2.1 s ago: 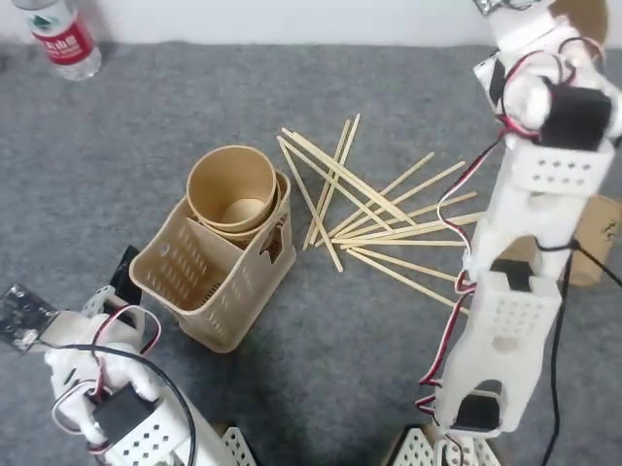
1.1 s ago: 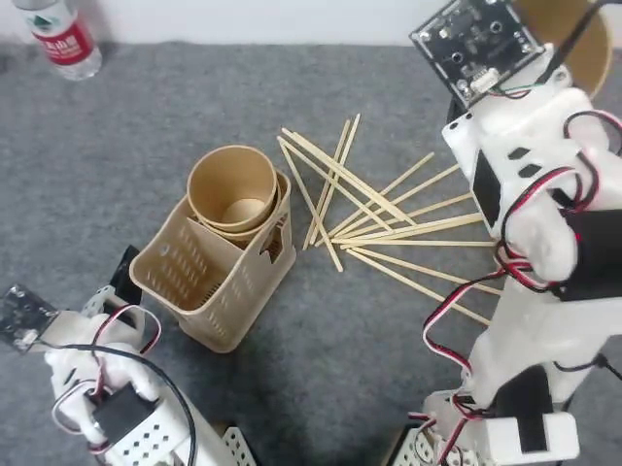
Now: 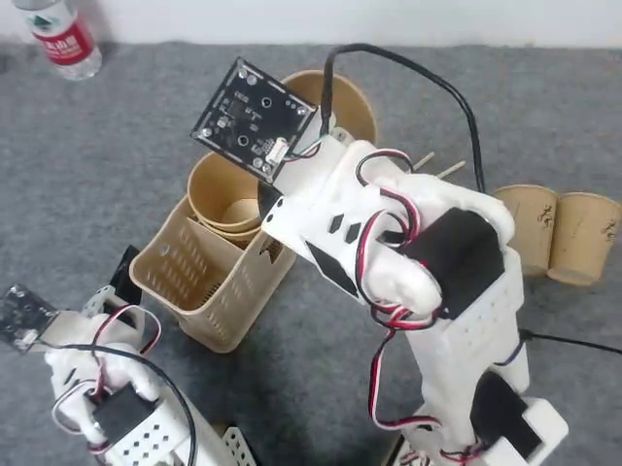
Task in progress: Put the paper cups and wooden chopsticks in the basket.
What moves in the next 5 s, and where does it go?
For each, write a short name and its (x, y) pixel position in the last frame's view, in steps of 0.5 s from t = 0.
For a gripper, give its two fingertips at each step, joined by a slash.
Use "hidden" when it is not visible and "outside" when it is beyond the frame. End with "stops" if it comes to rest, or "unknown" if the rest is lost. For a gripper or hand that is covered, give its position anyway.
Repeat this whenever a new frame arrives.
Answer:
brown paper cup: (327, 133) (283, 146) (240, 158) (238, 159) (248, 175) (251, 183) (236, 200) (236, 200) (236, 200) (236, 200) (267, 227)
beige plastic basket: (217, 258) (217, 258) (217, 258) (217, 258) (220, 258) (223, 259) (217, 258) (217, 258) (217, 258) (217, 258) (240, 272)
stack of brown paper cups: (235, 200) (235, 200) (235, 200) (236, 200) (238, 201) (243, 204) (236, 206) (236, 206) (236, 206) (236, 206) (266, 232)
right gripper: (293, 162)/(304, 154) (257, 175)/(268, 167) (222, 187)/(232, 181) (221, 187)/(232, 180) (232, 201)/(243, 194) (233, 209)/(256, 196) (238, 200)/(270, 178) (241, 206)/(271, 186) (247, 209)/(268, 195) (247, 214)/(260, 205) (263, 240)/(275, 232)

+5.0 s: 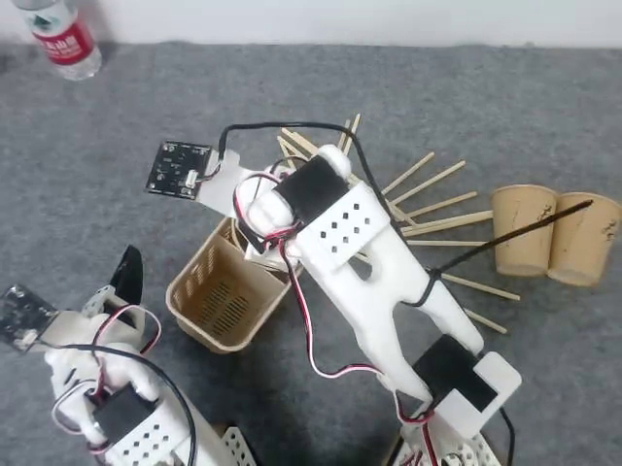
brown paper cup: (267, 227) (262, 223) (258, 222) (254, 220) (239, 202) stops
beige plastic basket: (240, 272) (236, 270) (232, 269) (228, 267) (217, 259) stops
stack of brown paper cups: (266, 232) (262, 228) (258, 226) (254, 225) (239, 209) stops
right gripper: (263, 240)/(275, 232) (259, 238)/(271, 230) (256, 237)/(268, 229) (252, 235)/(264, 227) (248, 199)/(259, 191) (294, 189)/(308, 182) (537, 171)/(553, 167) (529, 190)/(547, 190) (521, 209)/(540, 213) (509, 229)/(529, 235) (476, 253)/(495, 257)

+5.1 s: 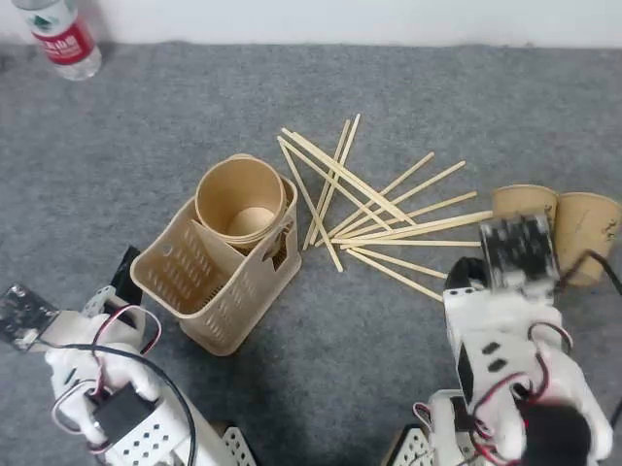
brown paper cup: (242, 203) (251, 205) (246, 204) (246, 204) (246, 204) (246, 204) (246, 204) (245, 203) (244, 197) (256, 189) (252, 176)
beige plastic basket: (219, 261) (232, 264) (229, 263) (229, 263) (229, 263) (229, 263) (229, 263) (229, 262) (231, 256) (236, 247) (227, 235)
stack of brown paper cups: (243, 210) (252, 212) (247, 211) (247, 211) (247, 211) (247, 211) (247, 211) (246, 210) (246, 205) (257, 197) (252, 184)
left gripper: (124, 254)/(131, 246) (155, 243)/(163, 235) (81, 210)/(88, 207) (36, 209)/(98, 190) (33, 235)/(160, 205) (92, 249)/(188, 244) (132, 273)/(209, 279) (167, 289)/(231, 296) (182, 278)/(214, 282) (191, 268)/(202, 271) (183, 241)/(193, 244)
right gripper: (469, 258)/(488, 261) (459, 244)/(476, 247) (446, 250)/(463, 253) (441, 253)/(459, 256) stops

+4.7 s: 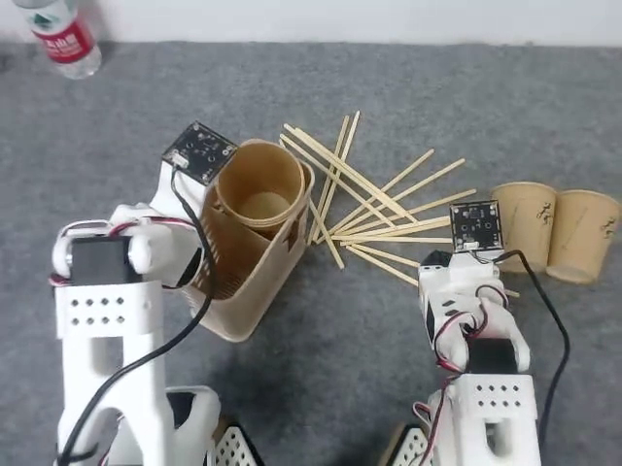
brown paper cup: (260, 189) (246, 167) (236, 144) (227, 113) (222, 107) (217, 106) stops
beige plastic basket: (238, 247) (219, 227) (218, 205) (217, 181) (216, 176) stops
stack of brown paper cups: (260, 197) (246, 175) (237, 151) (228, 122) (223, 116) (219, 115) stops
left gripper: (193, 265)/(204, 268) (176, 225)/(186, 228) (174, 197)/(185, 199) (173, 164)/(183, 166) (164, 157)/(190, 158) (142, 138)/(183, 135) (114, 116)/(163, 115) (101, 159)/(153, 160) (96, 216)/(146, 211) (82, 263)/(116, 246) (57, 304)/(67, 275)

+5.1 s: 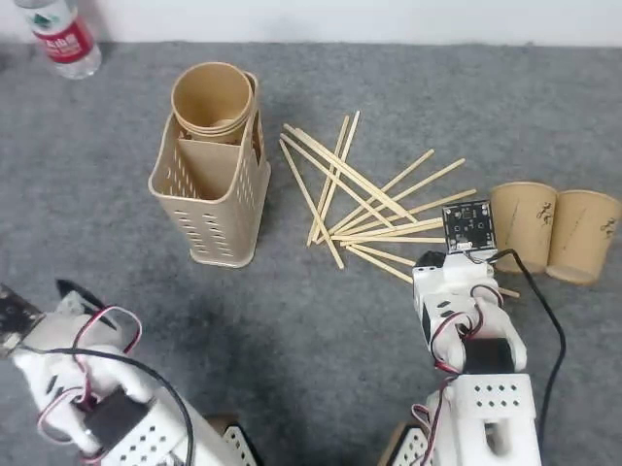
left gripper: (52, 313)/(57, 281) (73, 313)/(87, 289) (155, 304)/(189, 299) (162, 302)/(196, 300) (167, 301)/(201, 300) stops
right gripper: (433, 253)/(451, 256) (433, 253)/(451, 256) (432, 256)/(450, 259) (422, 261)/(440, 262) (410, 258)/(428, 257) (393, 229)/(413, 222) (376, 199)/(398, 186) (366, 184)/(388, 168) (366, 189)/(387, 174) (366, 194)/(386, 181) (368, 193)/(379, 185)

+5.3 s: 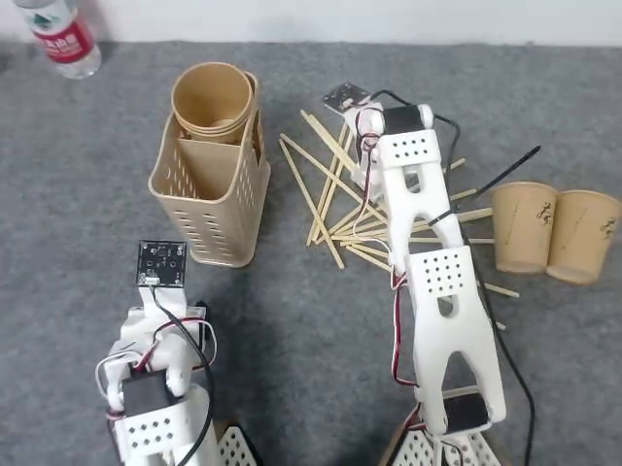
wooden chopstick: (351, 168) (359, 142) (348, 131) (336, 120) (314, 110) (245, 105) (176, 101) (149, 116) (191, 161) (187, 183) (185, 196)
wooden chopstick: (360, 173) (367, 148) (357, 136) (347, 125) (325, 115) (256, 110) (187, 105) (158, 118) (198, 152) (188, 159) (182, 163)
right gripper: (368, 192)/(375, 187) (377, 173)/(385, 167) (365, 167)/(376, 161) (353, 160)/(367, 155) (330, 154)/(346, 148) (258, 145)/(275, 137) (186, 137)/(205, 125) (164, 144)/(181, 132) (166, 140)/(196, 111) (227, 99)/(264, 68) (263, 75)/(304, 43)

